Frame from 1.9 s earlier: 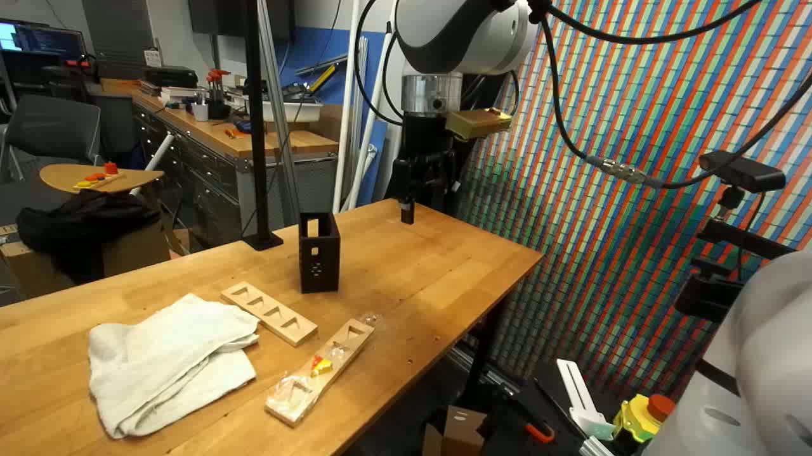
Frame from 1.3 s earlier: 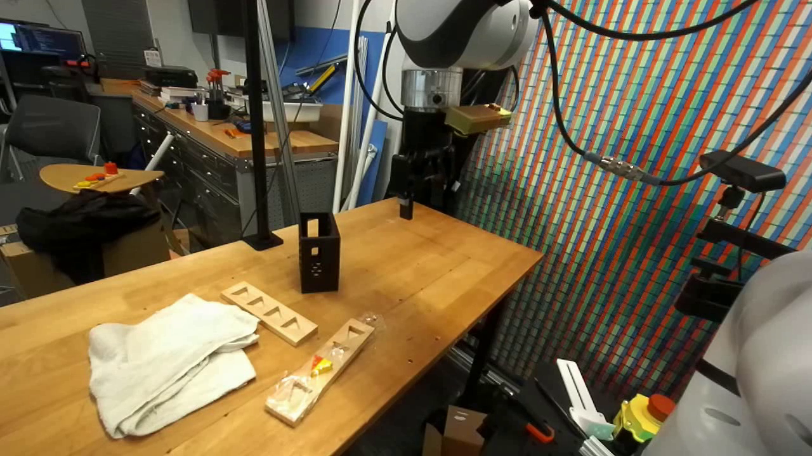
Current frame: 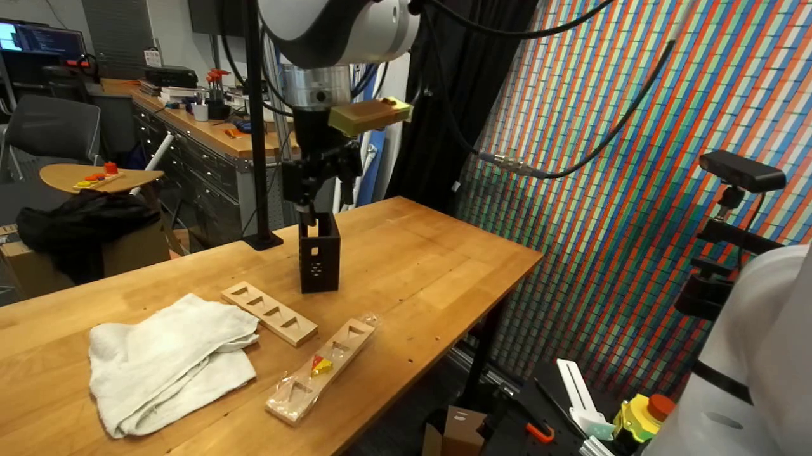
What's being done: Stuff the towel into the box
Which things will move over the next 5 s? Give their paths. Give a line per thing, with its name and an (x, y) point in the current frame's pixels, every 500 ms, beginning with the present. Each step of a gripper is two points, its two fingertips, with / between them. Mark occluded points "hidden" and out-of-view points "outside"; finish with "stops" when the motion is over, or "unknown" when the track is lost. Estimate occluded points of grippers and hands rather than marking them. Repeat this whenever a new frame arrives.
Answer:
white towel: (170, 364) (170, 364) (170, 364) (170, 364) (169, 369) (172, 369) (181, 361) (215, 325) (263, 253) (290, 216) (304, 207)
gripper: (346, 203)/(312, 223) (279, 203)/(241, 224) (223, 243)/(179, 268) (204, 286)/(158, 313) (209, 324)/(166, 351) (207, 336)/(171, 359) (198, 341)/(186, 348) (215, 311)/(215, 311) (257, 240)/(256, 240) (314, 187)/(314, 187) (330, 177)/(330, 178)

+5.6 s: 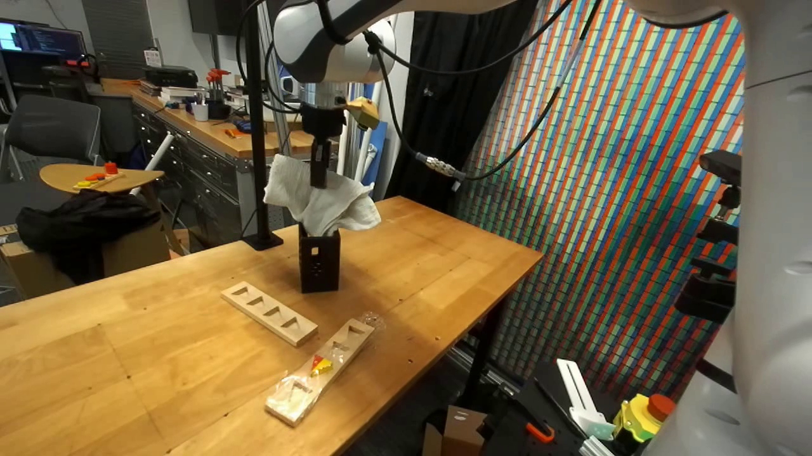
white towel: (321, 198) (322, 212) (326, 222) (330, 219) (326, 204) (323, 207) (319, 210) (318, 214) (319, 221) stops
gripper: (322, 191)/(321, 192) (324, 218)/(324, 218) (328, 228)/(328, 228) (332, 227)/(332, 227) (332, 201)/(332, 202) (335, 191)/(335, 191) (329, 201)/(329, 201) (312, 214)/(312, 214) (319, 234)/(319, 234) (320, 243)/(320, 243) (319, 246)/(319, 247)

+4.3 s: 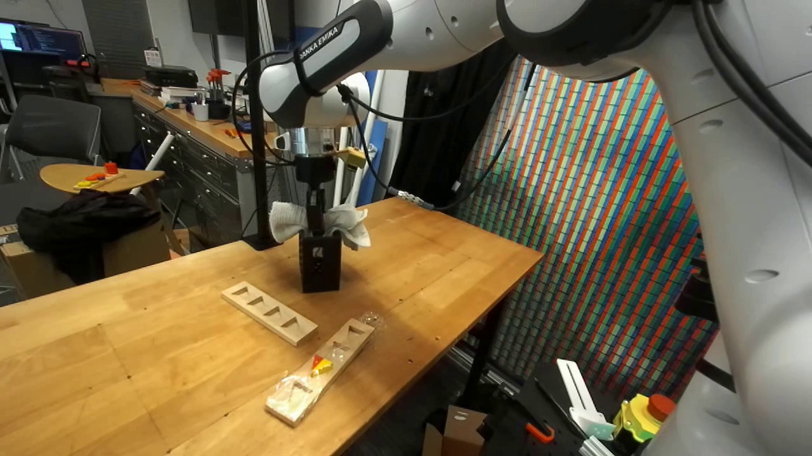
gripper: (321, 238)/(321, 238) (319, 246)/(319, 247) (320, 245)/(319, 247) (324, 218)/(323, 228) (324, 202)/(323, 214) (331, 198)/(331, 201) (327, 198)/(327, 198) (324, 208)/(324, 209) (323, 222)/(323, 222) (324, 230)/(324, 231) (325, 239)/(325, 240)

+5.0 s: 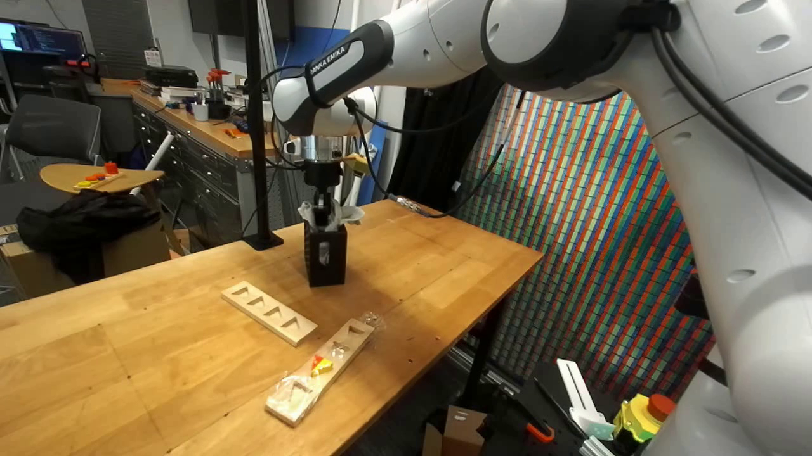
gripper: (325, 239)/(325, 240) (325, 244)/(325, 245) (324, 242)/(324, 243) (320, 229)/(320, 229) (318, 213)/(318, 214) (305, 195)/(305, 195) (305, 200)/(305, 200) (312, 208)/(312, 209) (315, 213)/(315, 213) (313, 214)/(313, 215) (317, 223)/(317, 223)

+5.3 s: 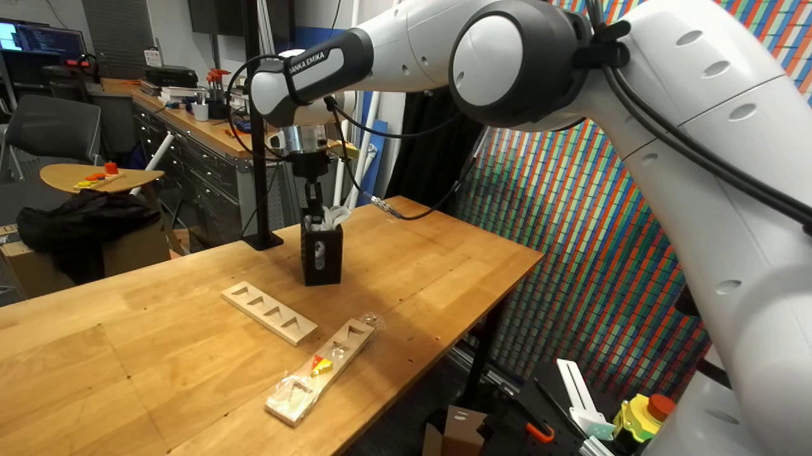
gripper: (321, 229)/(321, 229) (323, 235)/(323, 235) (321, 238)/(321, 239) (321, 242)/(321, 242) (322, 237)/(322, 237) (326, 223)/(326, 224) (341, 189)/(341, 189) (345, 195)/(345, 195) (340, 212)/(340, 213) (333, 221)/(333, 222) (331, 226)/(331, 226)

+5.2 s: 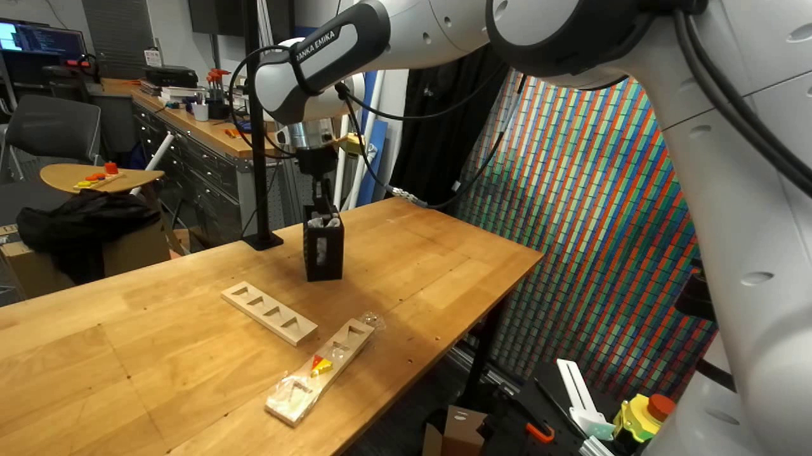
gripper: (332, 227)/(331, 227) (332, 229)/(332, 229) (334, 229)/(334, 229) (331, 228)/(331, 228) (332, 231)/(332, 232) (332, 235)/(332, 236) (334, 237)/(334, 237) (333, 234)/(333, 234) (334, 221)/(334, 221) (328, 215)/(328, 215) (312, 208)/(312, 208)

